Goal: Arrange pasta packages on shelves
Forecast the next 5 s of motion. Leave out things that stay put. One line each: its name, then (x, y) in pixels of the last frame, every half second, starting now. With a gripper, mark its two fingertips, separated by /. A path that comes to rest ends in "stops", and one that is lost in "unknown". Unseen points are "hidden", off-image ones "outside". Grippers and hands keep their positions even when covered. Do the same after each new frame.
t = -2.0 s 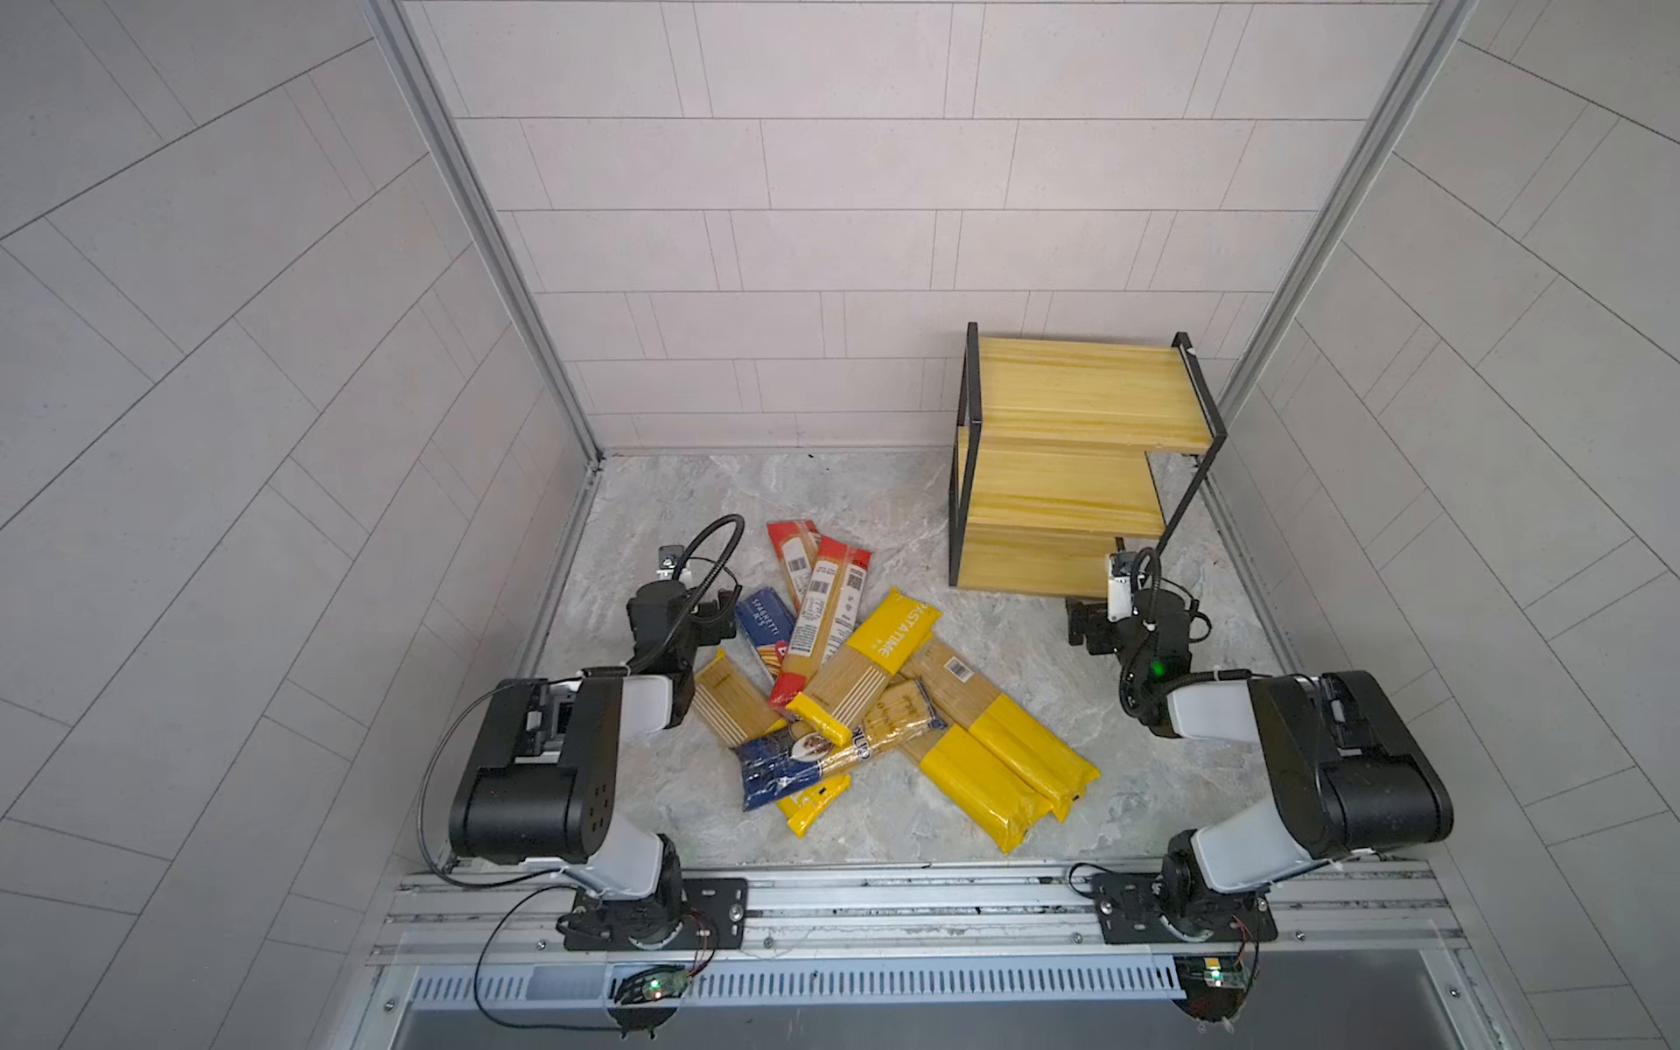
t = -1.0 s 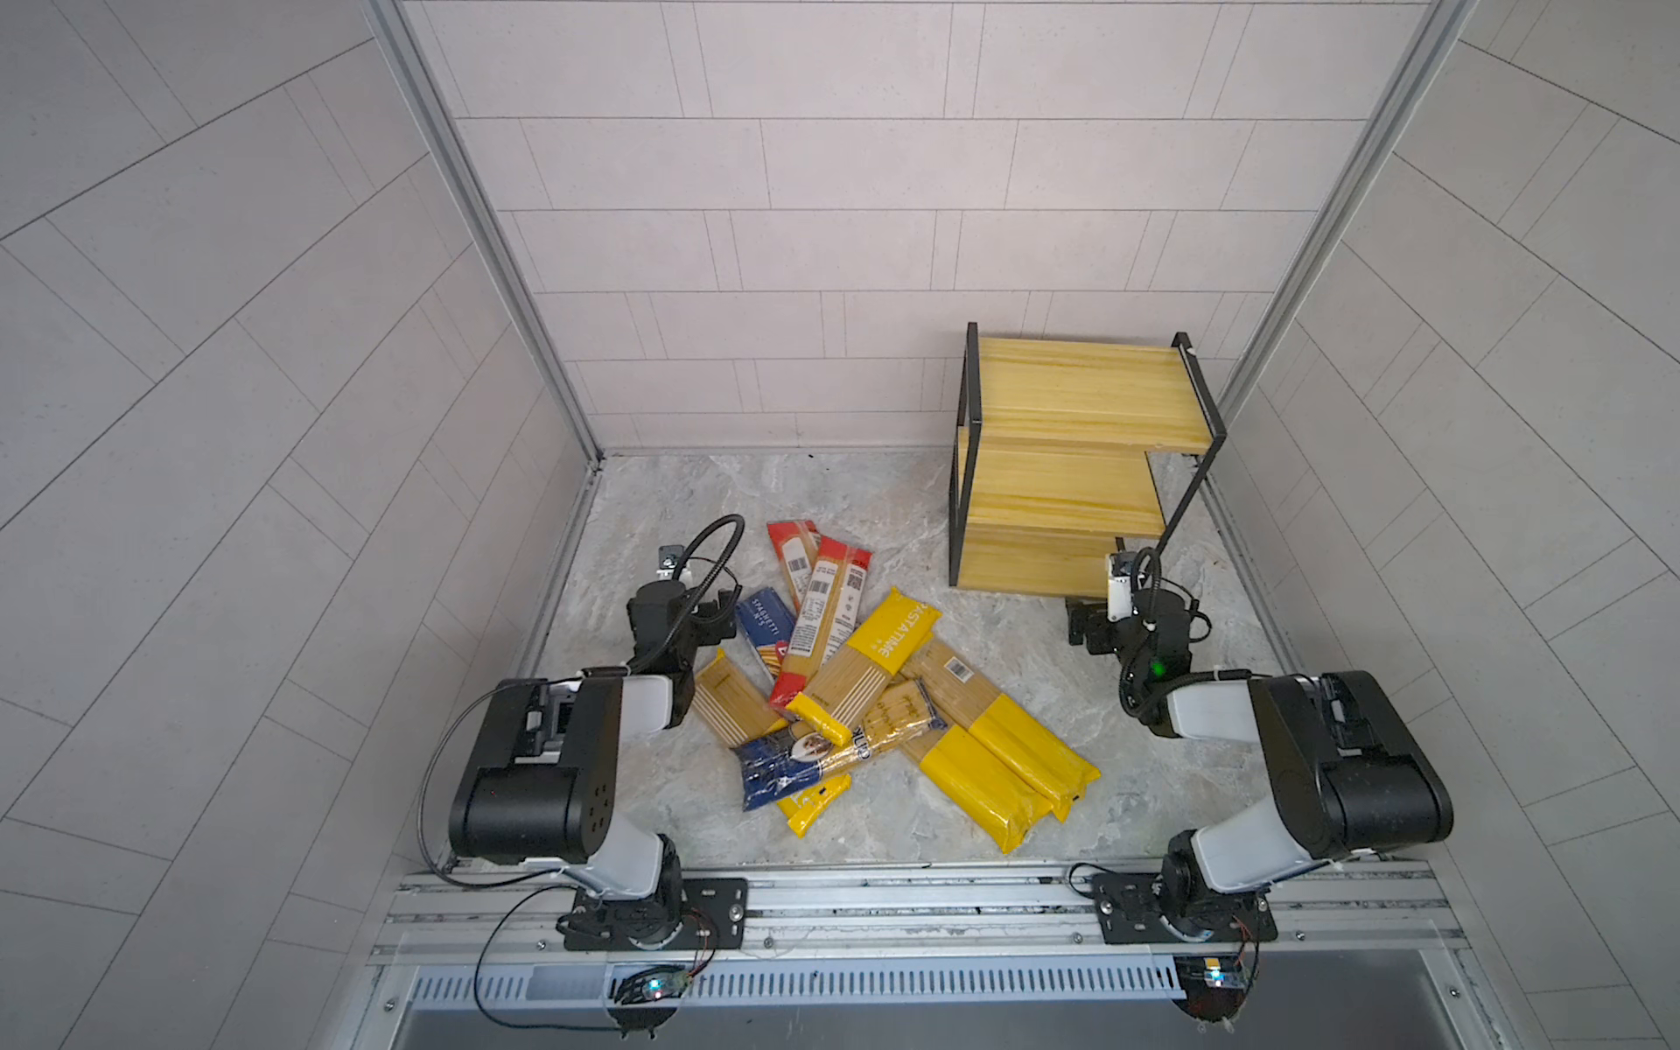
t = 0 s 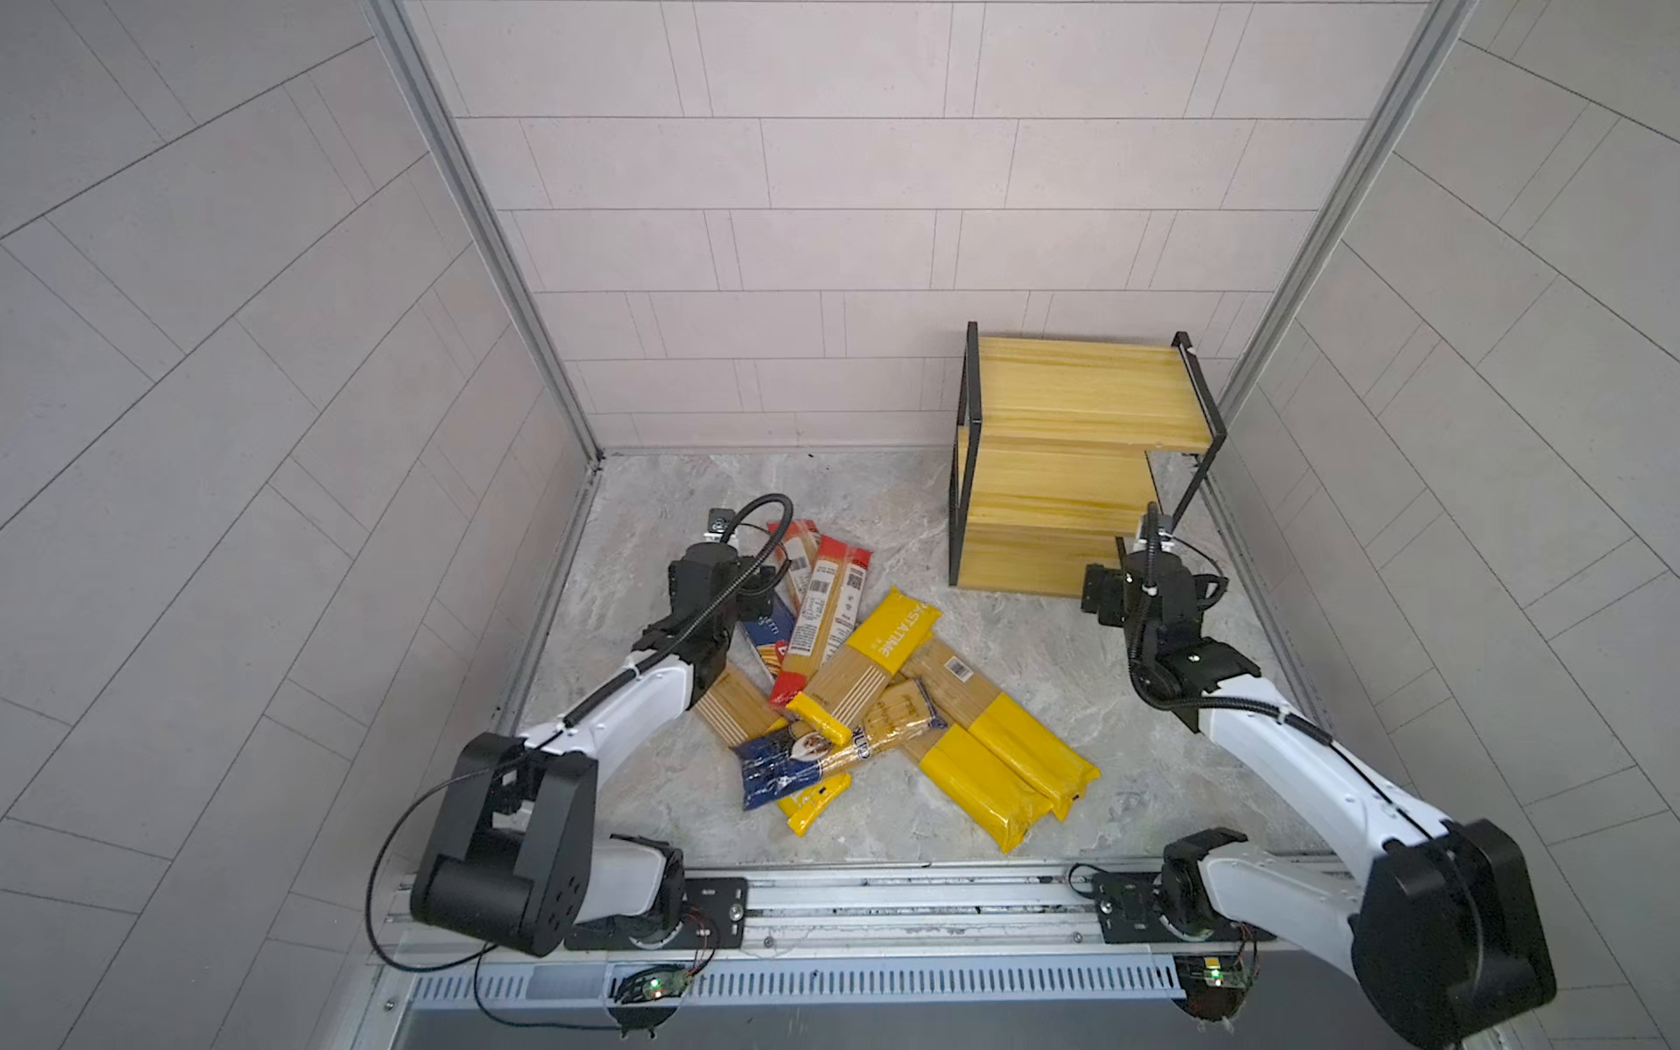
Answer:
yellow spaghetti pack with white lettering: (864, 664) (864, 664) (864, 664) (864, 664) (864, 664) (864, 662) (862, 658) (860, 657) (858, 663) (856, 670) (838, 622)
left gripper: (766, 614)/(774, 583) (850, 659)/(861, 627) (861, 693)/(874, 651) (859, 705)/(864, 653) (872, 731)/(843, 690) (873, 724)/(843, 678) (874, 712)/(840, 668) (870, 703)/(836, 670) (864, 703)/(833, 675) (858, 703)/(831, 680) (834, 677)/(809, 653)
right gripper: (1087, 612)/(1087, 575) (1113, 609)/(1116, 567) (1110, 625)/(1108, 580) (1116, 635)/(1105, 584) (1129, 650)/(1104, 594) (1141, 682)/(1109, 622) (1150, 703)/(1113, 640) (1151, 707)/(1114, 643) (1154, 712)/(1116, 648) stops

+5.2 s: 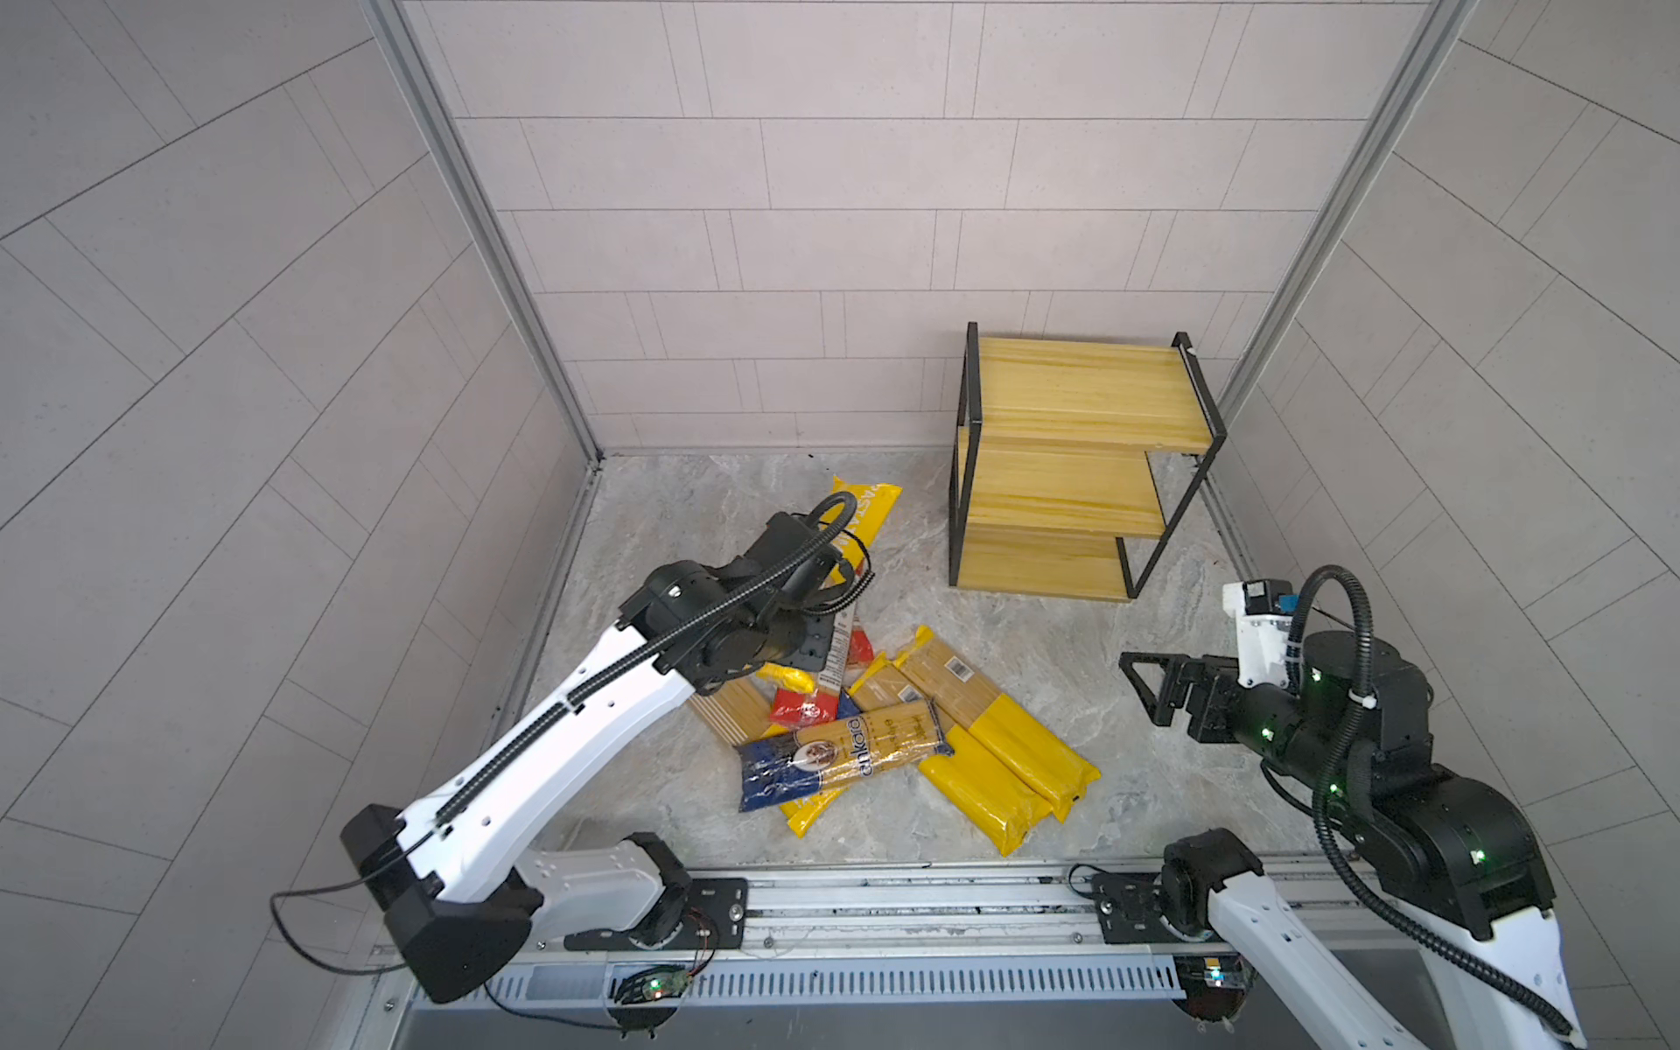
yellow spaghetti pack with white lettering: (827, 588) (824, 535) (917, 439) (1022, 394) (1053, 354) (1025, 340) (1026, 358) (1035, 382) (1042, 402) stops
left gripper: (819, 659)/(795, 633) (819, 619)/(793, 593) (909, 524)/(880, 501) (1019, 482)/(990, 461) (1063, 450)/(1034, 432) (1044, 431)/(1015, 415) (1045, 417)/(1020, 394) (1052, 404)/(1031, 370) (1037, 420)/(1021, 377) (930, 551)/(927, 503) (830, 656)/(833, 610)
right gripper: (1160, 724)/(1121, 656) (1160, 724)/(1121, 656) (1166, 718)/(1131, 646) (1170, 709)/(1139, 636) (1167, 696)/(1137, 625) (1163, 685)/(1139, 616) (1163, 682)/(1139, 614) (1163, 682)/(1139, 614) (1156, 688)/(1131, 622) (1120, 714)/(1090, 660) (1039, 733)/(1011, 689)

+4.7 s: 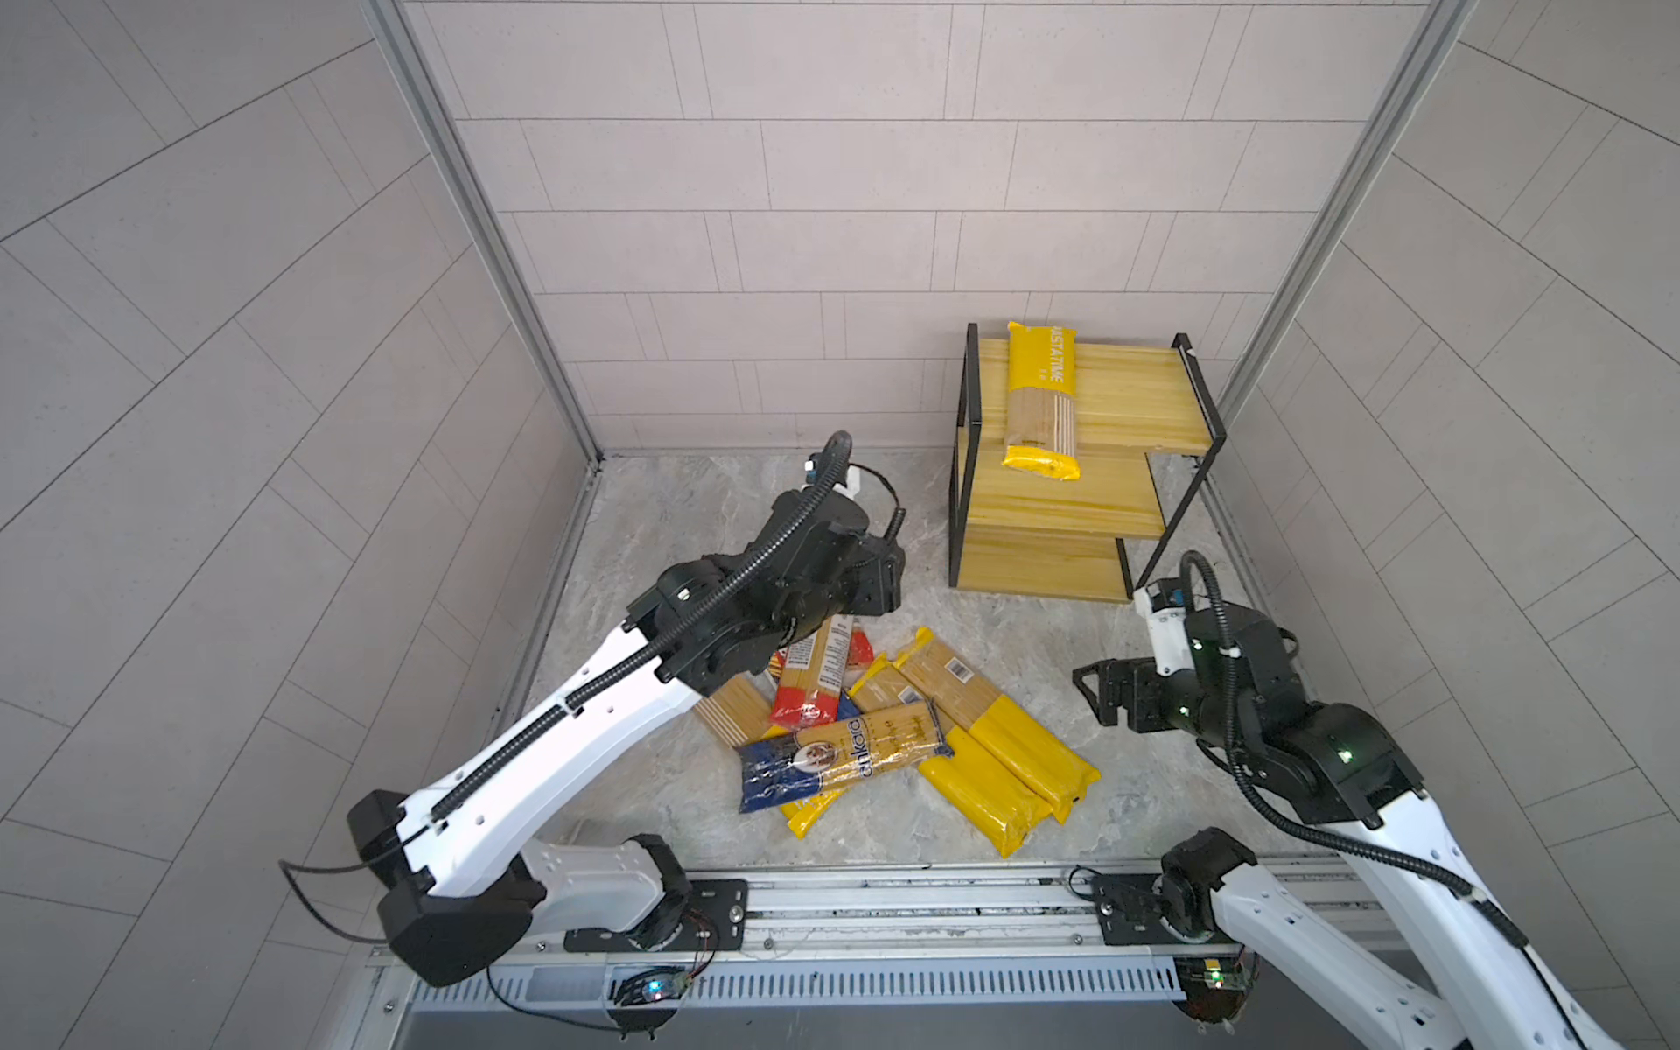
blue and clear spaghetti pack: (843, 753) (843, 753) (843, 753) (843, 753) (843, 751) (843, 732) (843, 735) (850, 740) (887, 711) (913, 717) (928, 734)
left gripper: (887, 604)/(890, 554) (792, 690)/(794, 648) (745, 742)/(745, 700) (740, 777)/(743, 735) (738, 780)/(740, 735) (738, 780)/(740, 735) (735, 772)/(738, 724) (732, 764)/(735, 714) (759, 738)/(761, 690) stops
right gripper: (1105, 724)/(1074, 675) (994, 740)/(969, 699) (930, 774)/(896, 744) (906, 787)/(864, 761) (898, 782)/(861, 759) (882, 761)/(866, 738) (879, 766)/(864, 743) (882, 774)/(874, 743) (908, 735)/(916, 706) (921, 720)/(933, 695) (924, 740)/(917, 717)

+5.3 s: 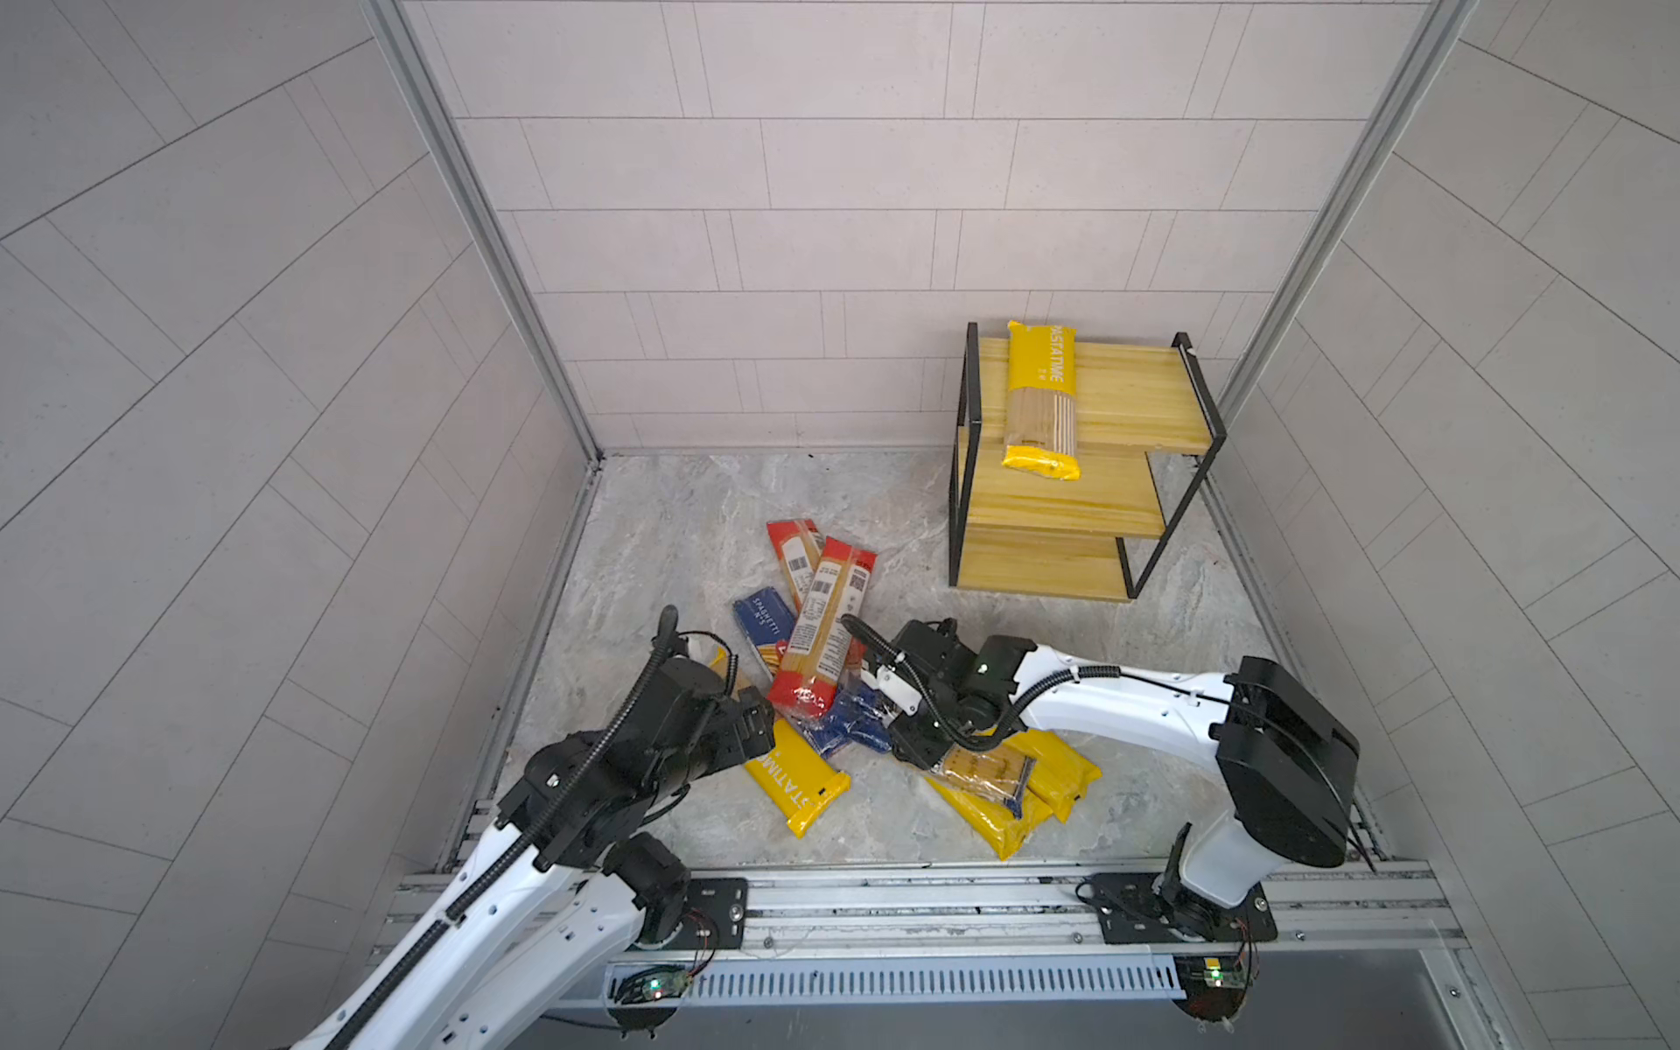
blue and clear spaghetti pack: (932, 748) (932, 743) (932, 742) (935, 738) (936, 729) (947, 715) (966, 700) (985, 684) (1012, 675) (1054, 663) (1086, 608)
right gripper: (921, 766)/(895, 743) (960, 784)/(930, 749) (953, 796)/(925, 760) (940, 774)/(933, 740) (930, 766)/(945, 732) (935, 754)/(959, 723) (949, 736)/(978, 710) (963, 719)/(996, 697) (985, 712)/(1022, 692) (1020, 703)/(1062, 687) (1046, 649)/(1089, 639)

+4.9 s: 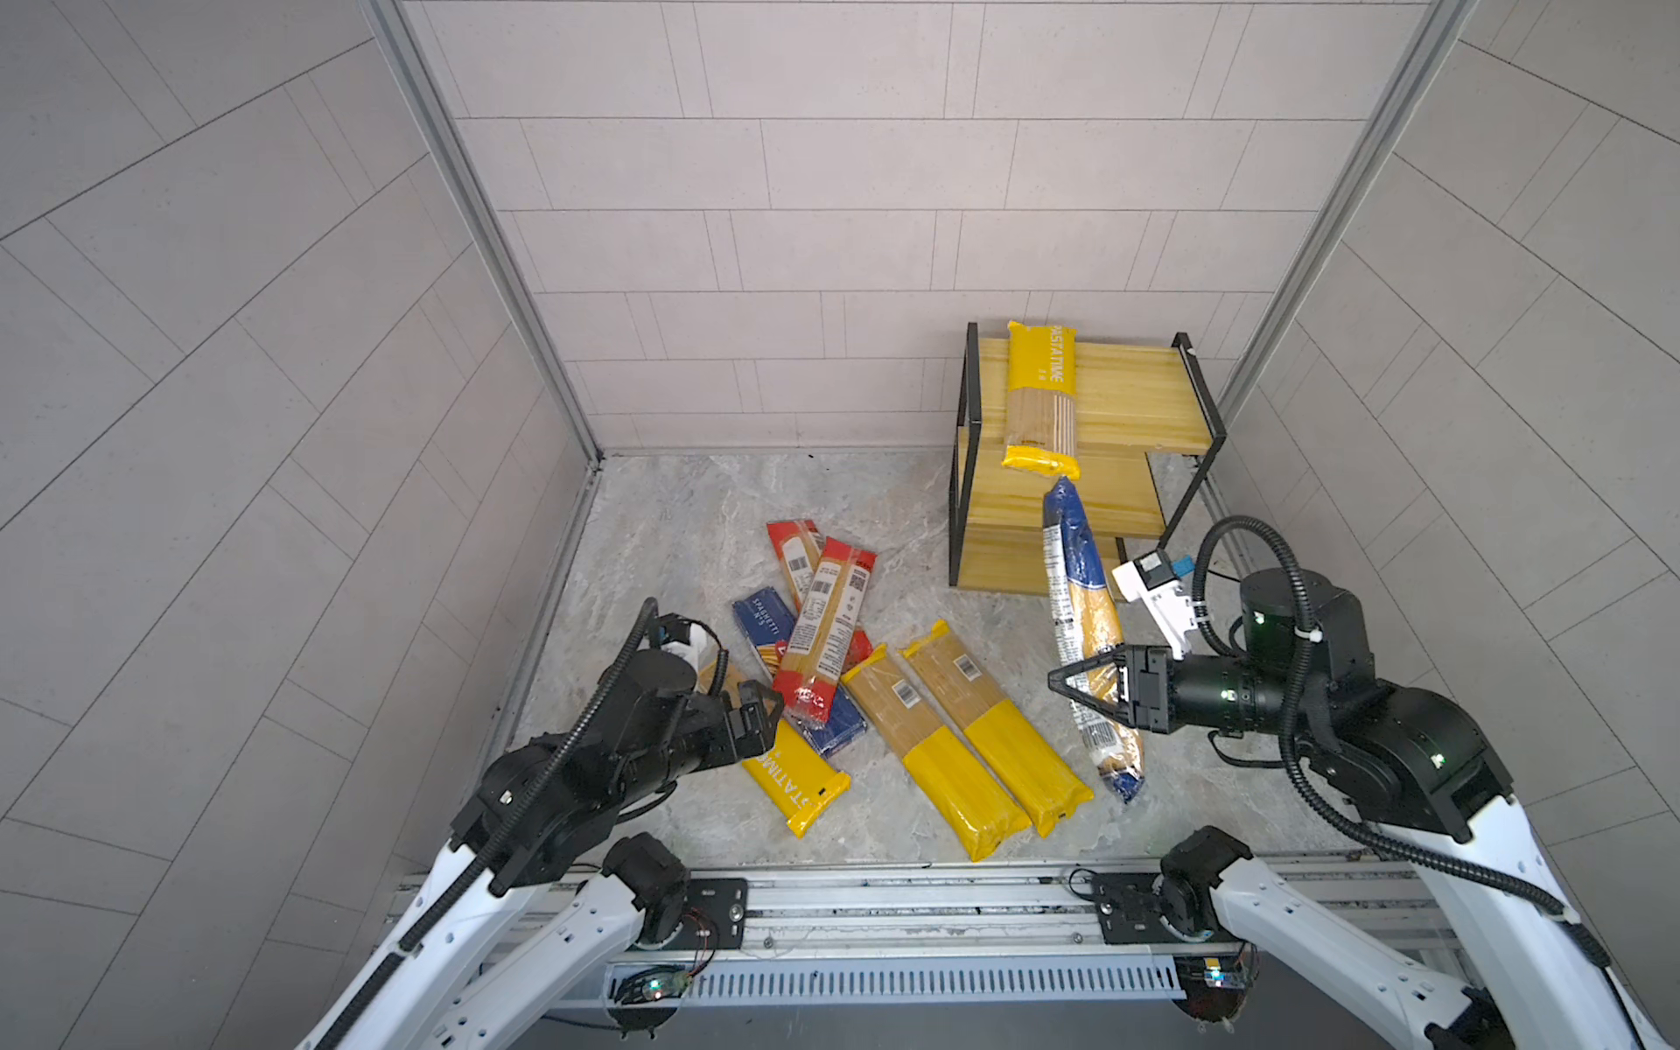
blue and clear spaghetti pack: (1089, 640) (1074, 478) (1104, 379) (1119, 356) (1125, 355) (1120, 371) (1114, 388) (1103, 387) (1079, 384) stops
left gripper: (772, 748)/(777, 698) (795, 711)/(801, 661) (812, 694)/(818, 648) (828, 677)/(834, 633) (840, 662)/(842, 620) (837, 664)/(840, 622) (835, 666)/(838, 624) (828, 671)/(831, 627) (827, 674)/(830, 629) (823, 675)/(825, 630) (790, 706)/(795, 659)
right gripper: (1050, 680)/(1092, 669) (1032, 525)/(1079, 517) (1066, 427)/(1106, 419) (1086, 402)/(1120, 394) (1094, 396)/(1125, 388) (1089, 396)/(1120, 387) (1085, 396)/(1114, 386) (1074, 392)/(1100, 377) (1050, 389)/(1074, 367) (1068, 409)/(1062, 380) (1055, 564)/(1021, 517)

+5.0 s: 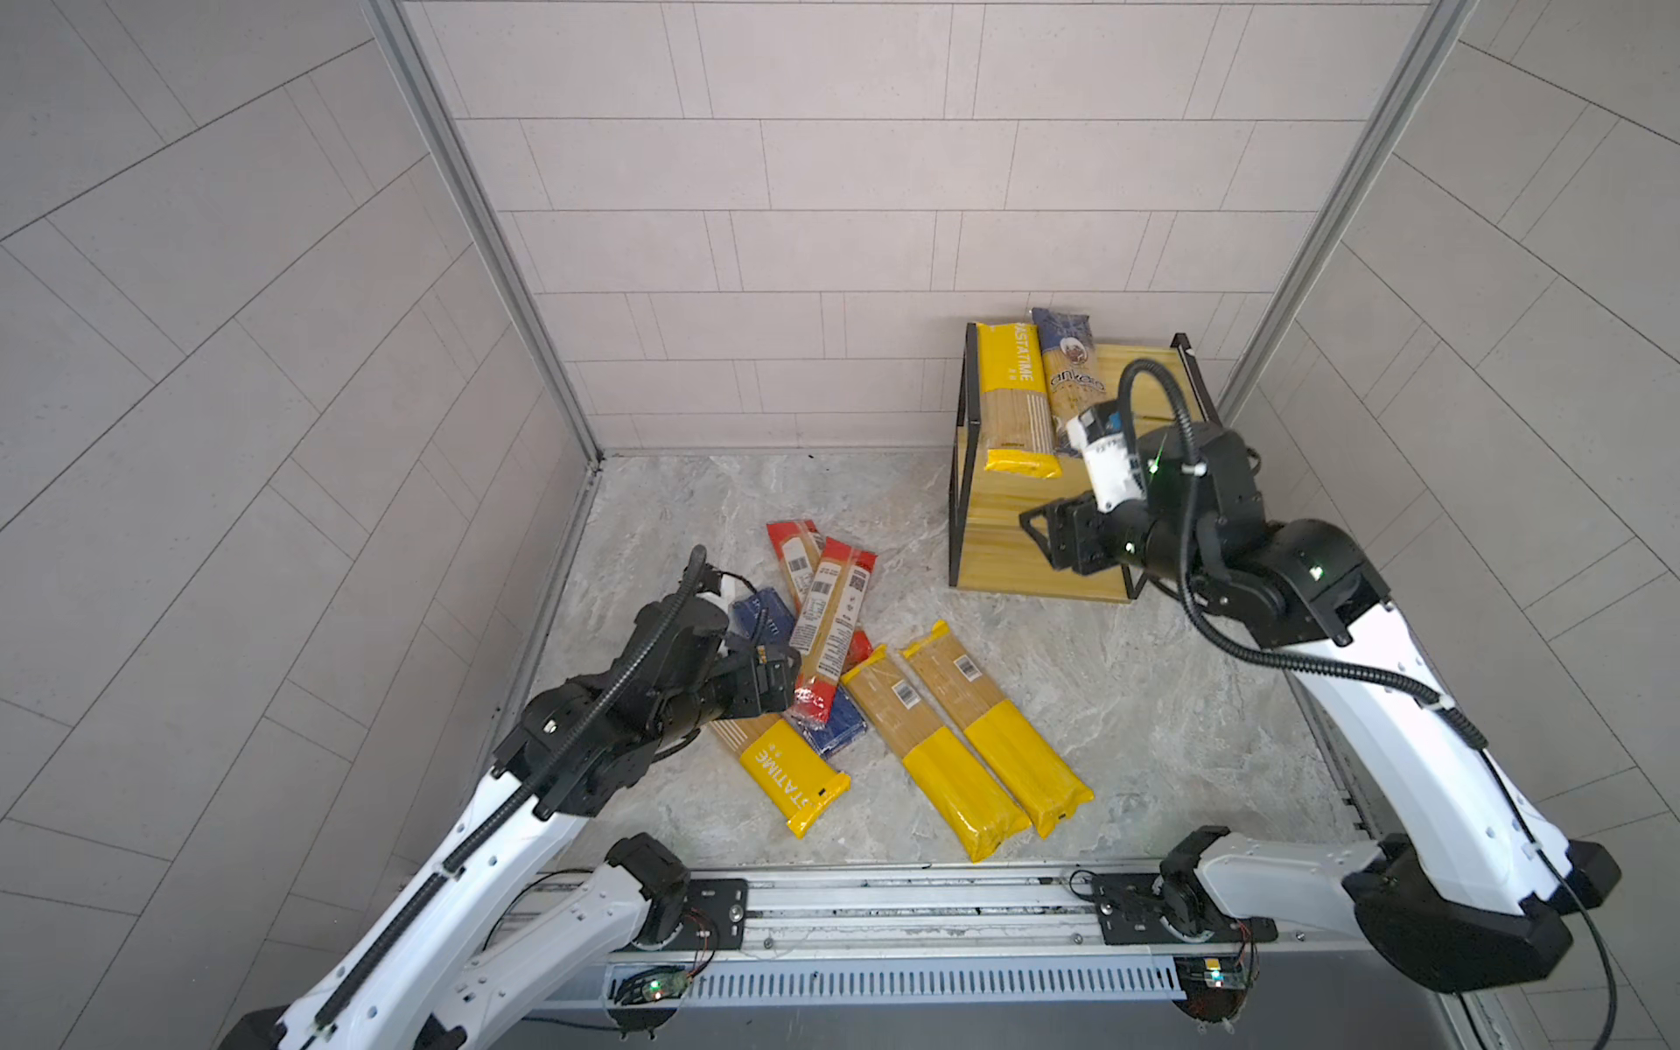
yellow spaghetti pack with barcode: (998, 727) (998, 727) (998, 727) (998, 727) (987, 727) (970, 720) (965, 709) (993, 712) (1018, 704) (1041, 700) (1060, 688)
left gripper: (790, 706)/(795, 659) (777, 748)/(782, 703) (790, 738)/(793, 693) (798, 731)/(801, 689) (801, 730)/(803, 688) (792, 738)/(795, 693) (785, 736)/(790, 691) (789, 722)/(794, 675) (796, 711)/(801, 667) stops
right gripper: (1055, 564)/(1021, 517) (1034, 724)/(1008, 688) (1016, 769)/(995, 727) (997, 782)/(976, 740) (979, 769)/(969, 730) (964, 750)/(967, 718) (951, 728)/(980, 709) (978, 731)/(1009, 713) (1003, 724)/(1036, 709) (1024, 718)/(1062, 706) (1045, 711)/(1087, 701)

